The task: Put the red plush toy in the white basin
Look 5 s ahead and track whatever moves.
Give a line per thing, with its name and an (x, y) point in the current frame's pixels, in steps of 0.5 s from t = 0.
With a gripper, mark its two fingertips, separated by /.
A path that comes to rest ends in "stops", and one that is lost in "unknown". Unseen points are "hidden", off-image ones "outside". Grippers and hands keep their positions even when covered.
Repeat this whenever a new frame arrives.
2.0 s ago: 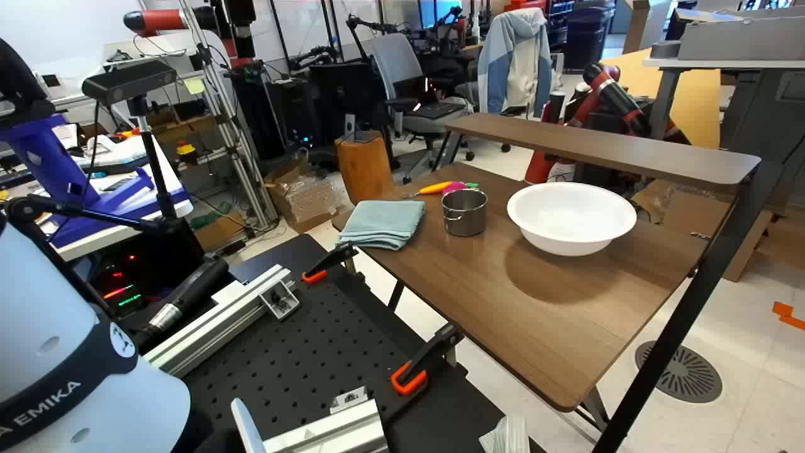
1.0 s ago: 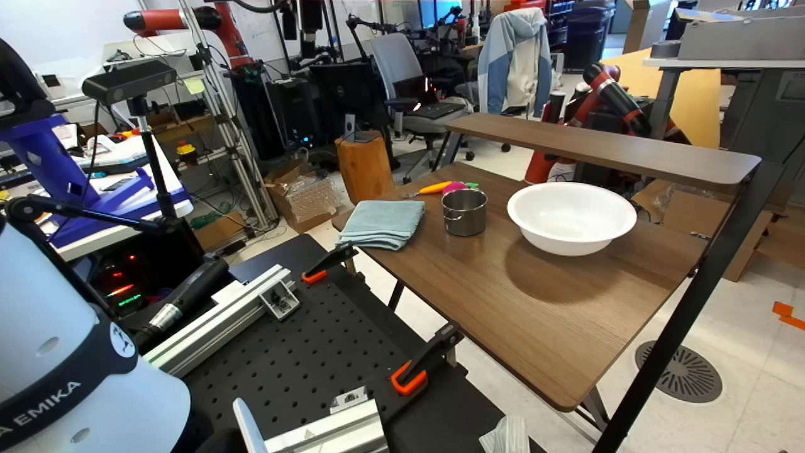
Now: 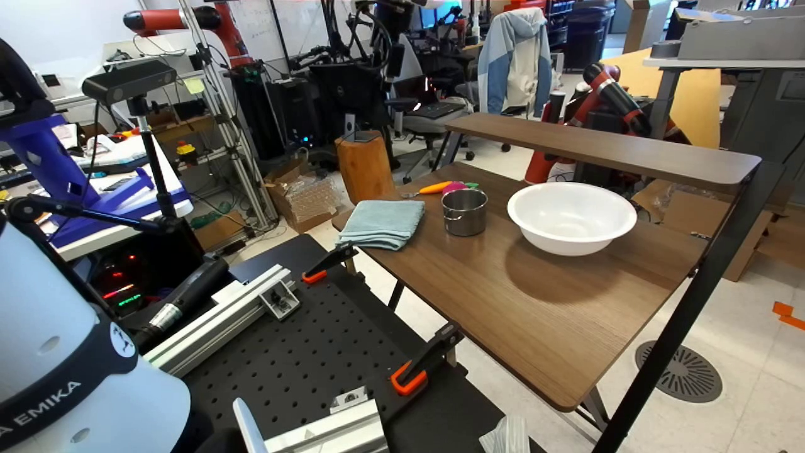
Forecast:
gripper: (385, 91)/(376, 73) (403, 118)/(398, 101) (418, 132)/(416, 118) (430, 151)/(430, 138) (433, 169)/(437, 156) (438, 178)/(446, 166) (438, 189)/(450, 178) (444, 197)/(457, 185) (449, 197)/(458, 189) (453, 193)/(454, 192) (442, 178)/(443, 178)

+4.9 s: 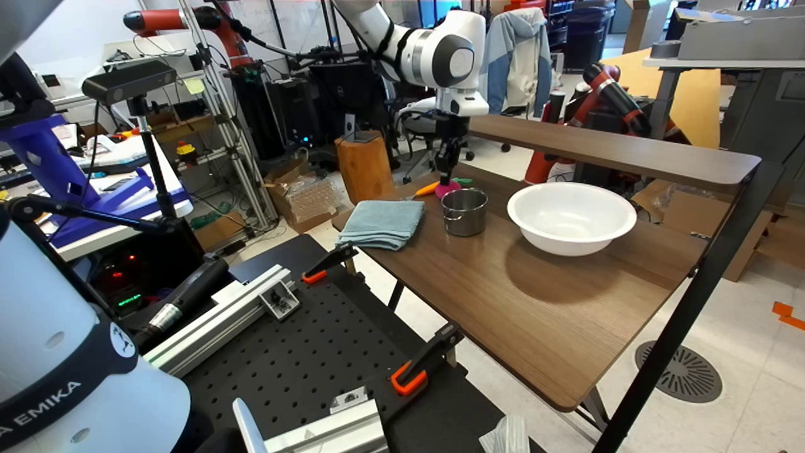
red plush radish with green leaves: (450, 189) (444, 158) (445, 138) (471, 150) (504, 154) (519, 174) (538, 185) (558, 196) (567, 208) stops
gripper: (445, 184)/(446, 183) (442, 157)/(442, 156) (443, 134)/(443, 133) (469, 146)/(469, 145) (503, 151)/(504, 150) (517, 171)/(518, 169) (532, 185)/(533, 183) (555, 195)/(556, 194) (564, 207)/(565, 206) (559, 211)/(561, 209) (555, 210)/(567, 197)

